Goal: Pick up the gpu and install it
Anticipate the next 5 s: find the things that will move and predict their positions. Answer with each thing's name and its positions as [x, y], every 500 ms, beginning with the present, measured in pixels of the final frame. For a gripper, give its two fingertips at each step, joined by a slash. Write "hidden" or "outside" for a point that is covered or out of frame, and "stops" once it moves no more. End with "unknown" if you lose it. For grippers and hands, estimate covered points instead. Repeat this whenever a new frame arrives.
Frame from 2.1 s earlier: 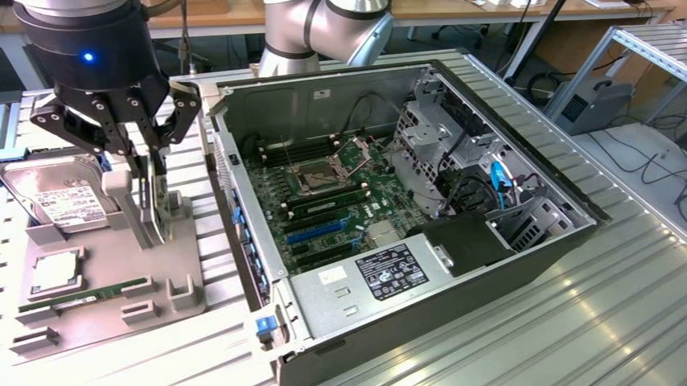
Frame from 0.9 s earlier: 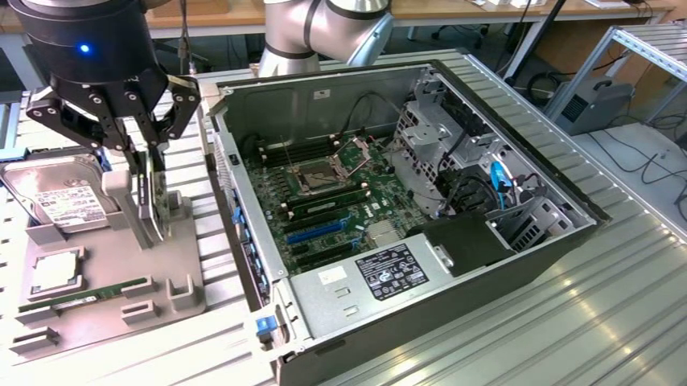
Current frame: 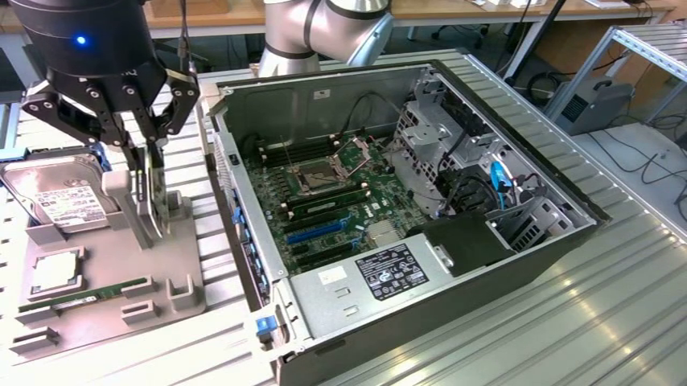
graphics card: [150, 190] [150, 188] [149, 186] [148, 184] [148, 182] [147, 180] [146, 178] [146, 176] [145, 174] stops
gripper: [157, 162]/[140, 165] [156, 159]/[138, 162] [155, 157]/[138, 160] [155, 156]/[137, 158] [154, 153]/[136, 156] [153, 151]/[135, 154] [152, 148]/[134, 151] [151, 146]/[133, 149] [151, 144]/[132, 147] stops

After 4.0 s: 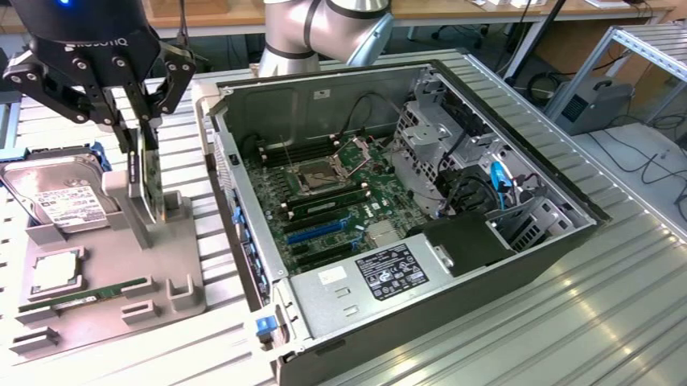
graphics card: [145, 174] [144, 172] [143, 170] [142, 168] [142, 165] [141, 163] [140, 161] [139, 159] [138, 157] stops
gripper: [151, 144]/[132, 147] [150, 142]/[132, 145] [149, 140]/[131, 143] [149, 138]/[130, 141] [148, 136]/[129, 138] [147, 134]/[128, 136] [146, 131]/[127, 134] [146, 130]/[127, 132] [145, 128]/[126, 130] stops

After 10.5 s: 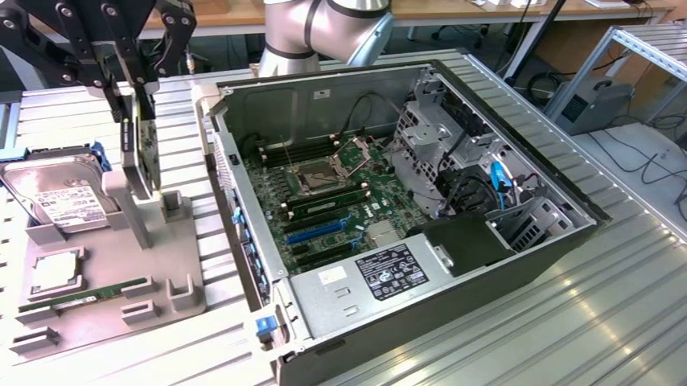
graphics card: [140, 143] [141, 143] [144, 143] [148, 142] [152, 142] [155, 142] [159, 142] [163, 141] [166, 140] [170, 140] [174, 140]
gripper: [148, 115]/[127, 117] [149, 115]/[129, 118] [152, 116]/[132, 118] [156, 115]/[136, 118] [160, 115]/[140, 117] [163, 114]/[144, 117] [167, 114]/[148, 116] [171, 114]/[151, 116] [174, 113]/[155, 116] [178, 113]/[159, 115] [182, 113]/[162, 115]

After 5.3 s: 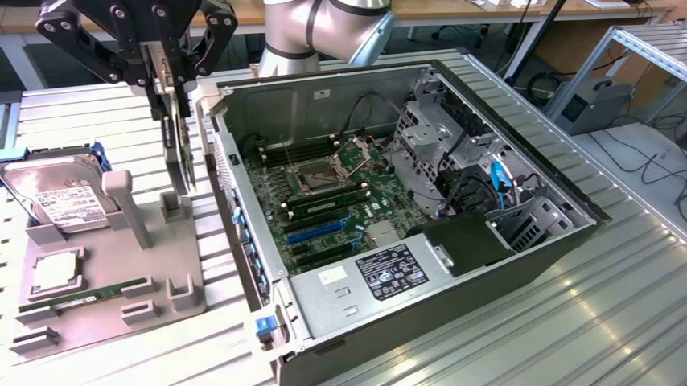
graphics card: [176, 139] [181, 139] [186, 138] [191, 138] [196, 138] [201, 137] [209, 136] [215, 136] [222, 134] [230, 132] [237, 133]
gripper: [184, 113]/[165, 115] [188, 112]/[169, 114] [192, 112]/[173, 114] [196, 112]/[177, 114] [202, 111]/[183, 113] [207, 111]/[189, 113] [214, 110]/[196, 113] [221, 110]/[203, 112] [227, 110]/[210, 112] [236, 109]/[218, 112] [244, 110]/[227, 112]

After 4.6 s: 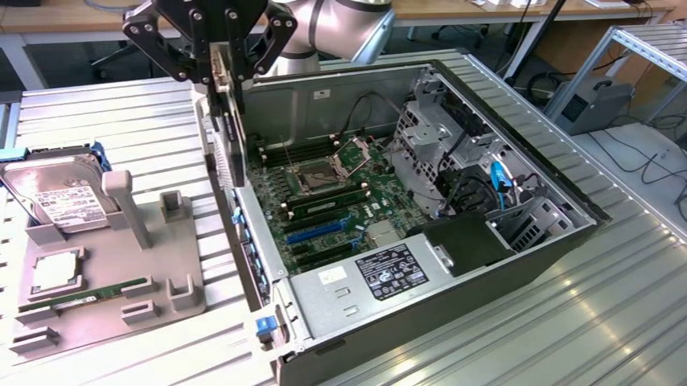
graphics card: [232, 132] [238, 134] [245, 135] [251, 137] [258, 139] [264, 140] [269, 143] [274, 145] [279, 148] [285, 151] [290, 153]
gripper: [238, 109]/[220, 112] [245, 110]/[228, 112] [250, 112]/[233, 115] [255, 116]/[238, 118] [262, 117]/[246, 119] [268, 120]/[252, 122] [273, 123]/[258, 125] [277, 125]/[262, 127] [282, 127]/[267, 129] [286, 129]/[271, 131] [294, 133]/[279, 135]

